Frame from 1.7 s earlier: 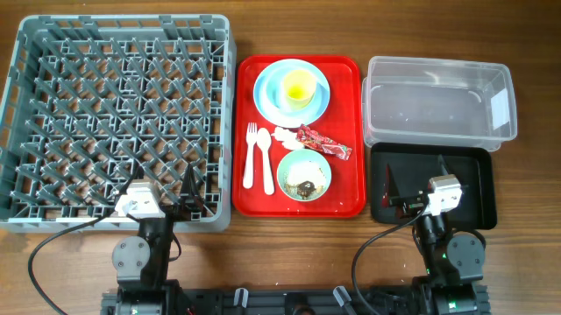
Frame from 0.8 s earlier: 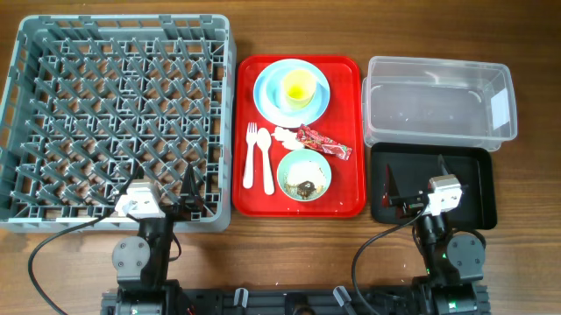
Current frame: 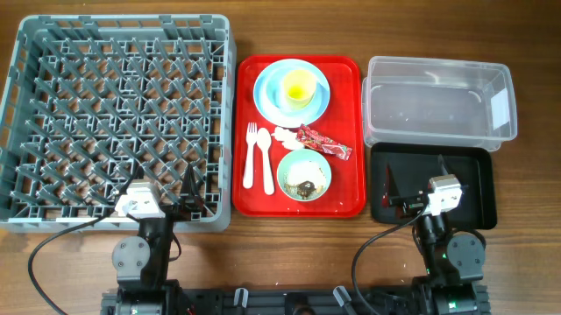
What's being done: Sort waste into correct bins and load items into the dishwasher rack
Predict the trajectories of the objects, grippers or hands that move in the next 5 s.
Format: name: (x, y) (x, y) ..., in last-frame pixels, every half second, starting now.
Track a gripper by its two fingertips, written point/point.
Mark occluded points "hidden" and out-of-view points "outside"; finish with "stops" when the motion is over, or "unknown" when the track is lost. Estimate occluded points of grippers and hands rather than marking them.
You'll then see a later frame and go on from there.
robot's left gripper: (141, 168)/(187, 165) (138, 165)/(185, 162) (158, 154)/(207, 170) (182, 105)/(224, 119) (239, 123)/(240, 123) (246, 139)/(246, 139) (244, 145)/(272, 145) (256, 154)/(264, 154) (255, 157)/(263, 157) (259, 155)/(270, 155) (263, 153)/(271, 153)

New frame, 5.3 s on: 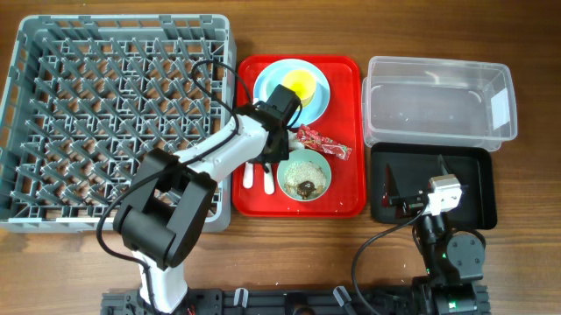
white plastic spoon: (266, 160) (266, 160) (266, 159) hidden hidden hidden (217, 149) stops
robot's left gripper: (264, 154)/(271, 154) (264, 154)/(272, 154) (268, 153)/(268, 153) (268, 139)/(268, 139) (241, 119)/(242, 119) (200, 118)/(200, 118) (212, 126)/(212, 126) (210, 127)/(215, 126) (241, 134)/(245, 134) (259, 163)/(270, 164) (246, 165)/(261, 166)

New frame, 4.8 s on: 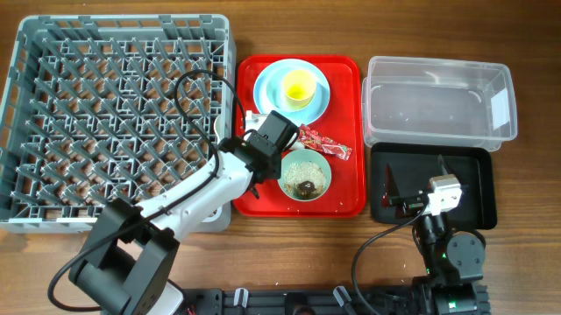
white plastic fork: hidden hidden hidden hidden hidden hidden (251, 154) hidden (257, 149) (259, 152) (272, 158)
robot's left gripper: (249, 159)/(265, 160) (252, 159)/(263, 160) (250, 158)/(261, 158) (248, 160)/(261, 160) (252, 158)/(260, 158) (257, 159)/(257, 159) (252, 158)/(268, 159) (257, 137)/(259, 137) (245, 140)/(250, 140) (262, 146)/(265, 146) (268, 162)/(268, 162)

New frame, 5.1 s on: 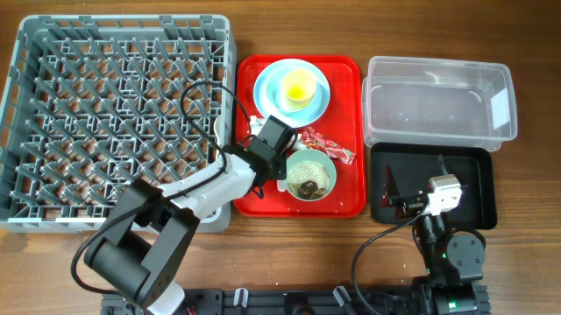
white plastic fork: (274, 159) (278, 158) (278, 158) (277, 158) (277, 159) (277, 160) (277, 160) hidden hidden (276, 160) (270, 170)
green bowl with food scraps: (309, 174) (310, 175) (312, 176) (313, 177) (314, 178) (314, 178) (315, 178) (323, 178) stops
robot's left gripper: (265, 161)/(271, 162) (269, 142)/(278, 142) (273, 142)/(282, 142) (275, 148)/(286, 148) (269, 150)/(275, 150) (272, 153)/(273, 153) (270, 176)/(279, 176) (277, 174)/(290, 174) (276, 170)/(292, 171) (274, 175)/(284, 175) (262, 201)/(269, 201)

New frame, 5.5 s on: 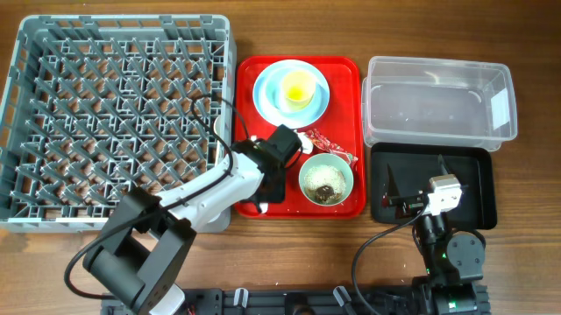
robot's left gripper: (253, 194)/(271, 195) (259, 153)/(275, 153) (257, 158)/(268, 159) (258, 157)/(266, 157) (256, 158)/(268, 158) (261, 160)/(267, 161) (263, 160)/(263, 160) (245, 118)/(246, 118) (202, 119)/(202, 119) (199, 113)/(200, 113) (195, 113)/(206, 111)

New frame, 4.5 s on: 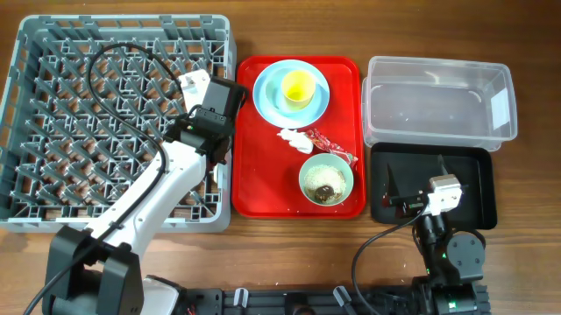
robot's left gripper: (199, 113)/(200, 113) (195, 113)/(206, 111) (216, 75)/(224, 72) (269, 81)/(277, 79) (298, 81)/(317, 82) (310, 79)/(315, 79) (312, 75)/(319, 76) (310, 83)/(315, 83) (314, 88)/(321, 89) (312, 90)/(317, 91) (312, 90)/(314, 90)

